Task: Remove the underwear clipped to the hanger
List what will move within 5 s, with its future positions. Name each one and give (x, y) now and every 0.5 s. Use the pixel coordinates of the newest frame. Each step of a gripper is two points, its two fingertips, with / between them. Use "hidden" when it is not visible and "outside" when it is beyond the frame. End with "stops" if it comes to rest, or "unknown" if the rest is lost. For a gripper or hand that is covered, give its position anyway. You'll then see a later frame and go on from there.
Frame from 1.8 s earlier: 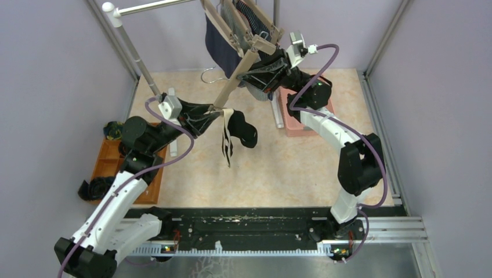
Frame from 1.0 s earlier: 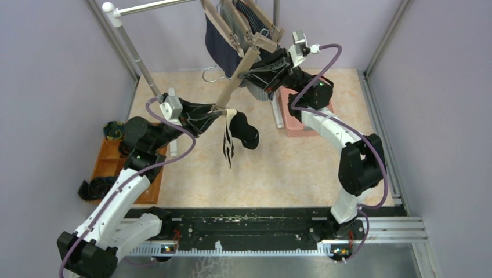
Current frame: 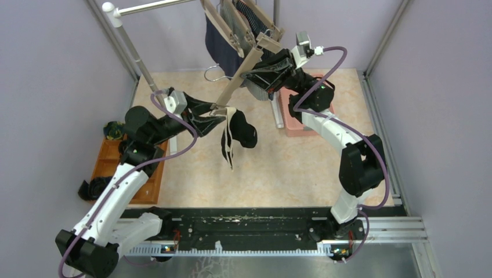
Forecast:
black underwear with cream waistband: (238, 132) (240, 160) (248, 165) stops
beige clip hanger: (240, 73) (240, 74) (239, 73) (240, 72) (237, 74) (236, 74) (235, 74) (236, 74) (234, 74) (230, 74) (204, 61)
robot's left gripper: (221, 106)/(226, 117) (224, 110)/(224, 110) (217, 97)/(228, 119) (220, 95)/(224, 103) (220, 93)/(225, 101) (224, 95)/(226, 99) (224, 98)/(224, 98) (224, 96)/(225, 99) (225, 96)/(225, 96) (218, 98)/(218, 98) (202, 90)/(202, 90)
robot's right gripper: (240, 70)/(240, 69) (240, 70)/(240, 69) (240, 70)/(240, 69) (240, 69)/(239, 68) (237, 71)/(237, 70) (236, 71)/(236, 70) (236, 72)/(236, 70) (236, 71)/(236, 70) (237, 70)/(236, 68) (234, 75)/(233, 66) (230, 85)/(230, 65)

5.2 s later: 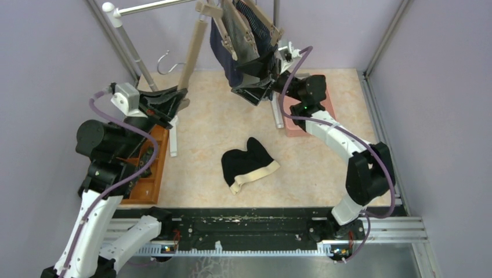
beige clip hanger: (191, 55) (166, 63) (170, 70) (171, 53) (162, 42) (155, 34) (150, 31) (147, 32) (144, 32) (143, 34) (143, 36)
robot's left gripper: (184, 87)/(184, 87) (166, 95)/(166, 95) (170, 96)/(170, 96) (173, 69)/(173, 69) (158, 48)/(158, 48) (154, 48)/(154, 48) (158, 42)/(158, 42) (150, 38)/(151, 38) (145, 37)/(148, 36) (145, 36)/(147, 35) (135, 36)/(146, 33)
robot's right gripper: (232, 87)/(236, 67) (243, 78)/(252, 56) (251, 70)/(262, 48) (262, 65)/(276, 45) (264, 78)/(279, 63) (268, 109)/(283, 97) (269, 120)/(284, 106) (269, 119)/(284, 106) (267, 119)/(282, 105) stops

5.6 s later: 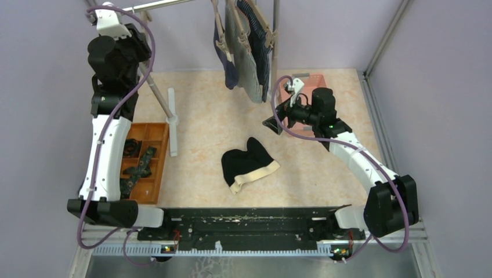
black underwear with cream waistband: (248, 165) (248, 165) (248, 165) (247, 165) (247, 166) (247, 151) (249, 121) (296, 108) (306, 107) (307, 110) (305, 115)
robot's left gripper: (130, 37)/(142, 34) (127, 31)/(136, 29) (157, 43)/(163, 43) (195, 55)/(202, 57) (201, 54)/(208, 55) (204, 46)/(207, 46) (200, 34)/(201, 34) (205, 24)/(205, 24) (211, 24)/(211, 24) (215, 18)/(215, 18) (220, 25)/(220, 25)
robot's right gripper: (263, 122)/(276, 107) (262, 123)/(276, 109) (253, 147)/(266, 133) (251, 171)/(262, 158) (250, 170)/(255, 164) (254, 156)/(254, 155) (265, 107)/(266, 106) (310, 91)/(311, 91) (324, 73)/(325, 73) (319, 93)/(319, 93) (311, 99)/(321, 97)

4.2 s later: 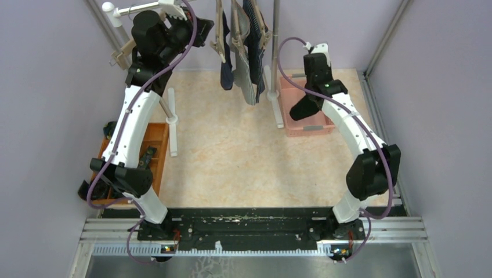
black underwear with cream waistband: (310, 107) (305, 112) (305, 116) stops
navy underwear with cream waistband: (225, 50) (225, 48) (223, 43) (221, 43) (218, 43) (214, 46) (210, 52) (210, 55) (213, 52) (216, 48) (223, 41)
beige clip hanger: (221, 26) (221, 26) (220, 24) (218, 22) (215, 19) (212, 18) (208, 22) (207, 23) (209, 21) (211, 20) (214, 18)
robot's left gripper: (212, 22)/(212, 22) (218, 22)/(218, 22) (221, 25)/(221, 25) (223, 25)/(223, 25) (219, 15)/(219, 15) (221, 18)/(221, 18) (217, 19)/(224, 19) (199, 6)/(207, 6) (204, 12)/(212, 13) (204, 13)/(211, 13) (211, 20)/(215, 20)
robot's right gripper: (326, 83)/(326, 83) (317, 96)/(317, 96) (305, 102)/(325, 98) (302, 106)/(323, 101) (302, 104)/(323, 99) (301, 101)/(322, 96) (300, 100)/(321, 94) stops

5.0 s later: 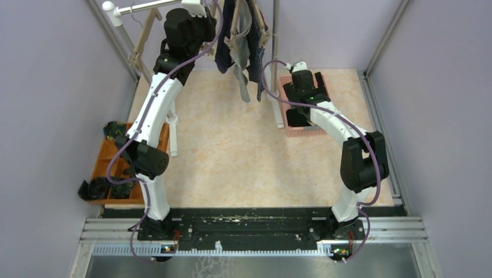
navy underwear with cream waistband: (224, 40) (228, 34) (224, 31) (214, 39) (204, 66) (207, 100) (217, 121) (226, 141) (236, 142) stops
beige clip hanger: (214, 18) (216, 14) (214, 12) (205, 21) (194, 47) (195, 80) (206, 103) (218, 124) (228, 121) stops
robot's left gripper: (212, 20)/(215, 20) (215, 17)/(217, 17) (212, 12)/(214, 13) (200, 21)/(202, 21) (194, 54)/(196, 54) (182, 88)/(184, 89) (194, 136)/(195, 137) (212, 132)/(213, 134) (218, 131)/(219, 133) stops
robot's right gripper: (299, 99)/(320, 92) (299, 98)/(320, 91) (298, 99)/(319, 91) (296, 99)/(317, 91) (294, 94)/(316, 86) (286, 64)/(311, 53) (275, 66)/(288, 52) (258, 95)/(256, 77) (254, 110)/(248, 91) (253, 107)/(249, 93) (249, 106)/(247, 97)

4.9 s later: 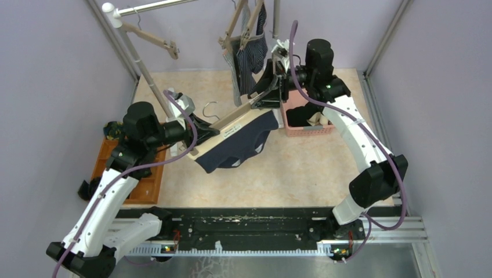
navy underwear with cream waistband: (236, 140) (232, 144) (227, 153) (210, 160) (225, 149) (233, 146) (231, 147) (234, 147) (237, 137) (236, 145) (241, 141)
beige clip hanger: (228, 121) (226, 117) (223, 114) (223, 102) (227, 93) (231, 87) (233, 85) (234, 85) (237, 79) (242, 79) (246, 79)
robot's left gripper: (219, 129)/(220, 131) (217, 129)/(218, 130) (216, 125)/(217, 127) (218, 113)/(219, 115) (227, 103)/(228, 105) (229, 98)/(230, 99) (232, 96)/(233, 98) (222, 91)/(229, 102) (214, 96)/(224, 109) (212, 97)/(222, 110) (218, 100)/(228, 114)
robot's right gripper: (250, 106)/(247, 97) (244, 104)/(243, 98) (243, 115)/(246, 96) (239, 107)/(242, 91) (233, 88)/(233, 73) (231, 81)/(230, 73) (229, 77)/(229, 76) (230, 78)/(230, 77) (236, 70)/(236, 68) (242, 70)/(241, 68) (245, 71)/(245, 69)

